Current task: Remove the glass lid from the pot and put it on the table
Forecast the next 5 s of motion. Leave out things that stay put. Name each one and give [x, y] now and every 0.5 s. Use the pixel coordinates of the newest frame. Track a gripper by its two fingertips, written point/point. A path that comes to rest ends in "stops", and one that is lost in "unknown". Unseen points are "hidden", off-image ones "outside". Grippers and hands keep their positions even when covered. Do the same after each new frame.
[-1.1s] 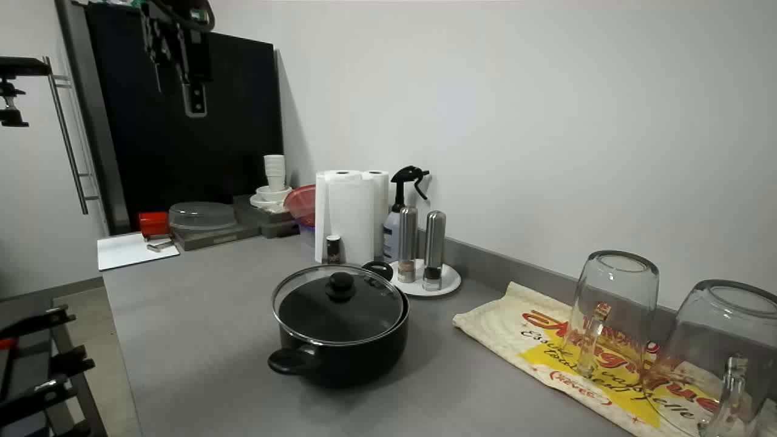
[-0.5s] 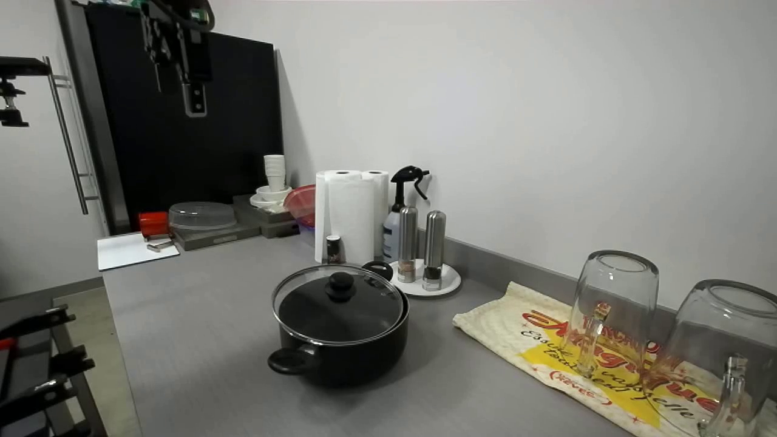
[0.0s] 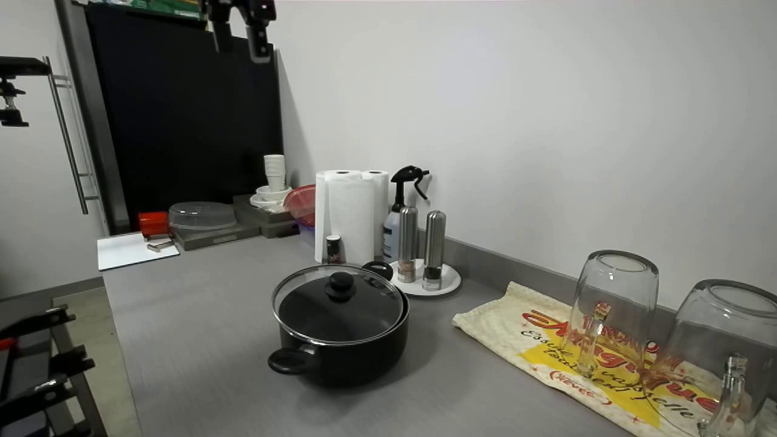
gripper: [262, 62]/[230, 56] [334, 135]/[300, 126] [332, 260]/[303, 236] [338, 264]/[308, 239] [357, 267]/[326, 246] [355, 275]/[326, 255] [345, 286]/[318, 264] [346, 289]/[319, 266] [350, 290]/[323, 268] [353, 294]/[327, 271] [353, 298]/[335, 283]

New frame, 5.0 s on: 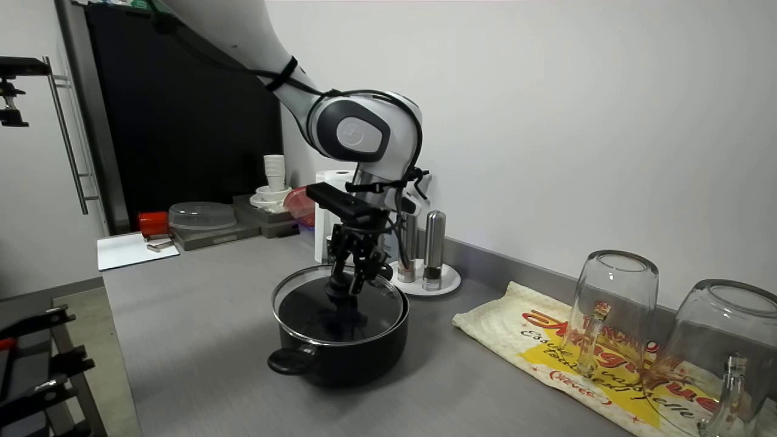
glass lid with black knob: [339, 303] [340, 301] [336, 281] [324, 233] [295, 213] [261, 200] [254, 217] [254, 265] [250, 292] [255, 294] [257, 295]
gripper: [353, 298]/[335, 283] [353, 294]/[339, 283] [360, 272]/[345, 262] [346, 216]/[329, 210] [312, 189]/[293, 185] [276, 182]/[257, 182] [266, 201]/[248, 203] [267, 250]/[250, 250] [263, 279]/[246, 278] [268, 282]/[252, 280] [269, 281]/[253, 279]

